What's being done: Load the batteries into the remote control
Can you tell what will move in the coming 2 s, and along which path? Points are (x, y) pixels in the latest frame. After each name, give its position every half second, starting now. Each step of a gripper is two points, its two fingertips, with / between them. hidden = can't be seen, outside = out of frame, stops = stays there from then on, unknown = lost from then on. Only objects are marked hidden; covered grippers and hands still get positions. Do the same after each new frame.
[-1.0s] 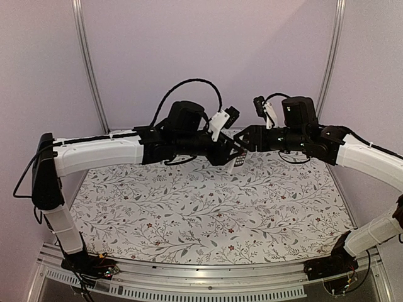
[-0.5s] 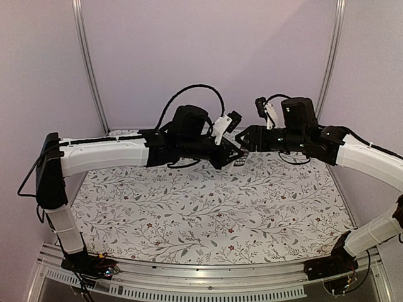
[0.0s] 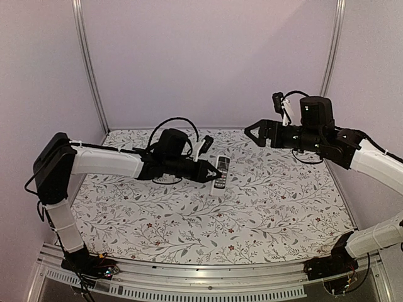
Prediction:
white remote control: (220, 176) (215, 185) (210, 191) stops
robot's left gripper: (218, 174)/(220, 175) (210, 184)/(212, 183) (207, 190)/(209, 189) (202, 193)/(210, 189) (181, 180)/(200, 178)
robot's right gripper: (245, 131)/(265, 133) (244, 145)/(263, 147) (241, 150)/(261, 151) (241, 151)/(261, 153) (247, 156)/(266, 158)

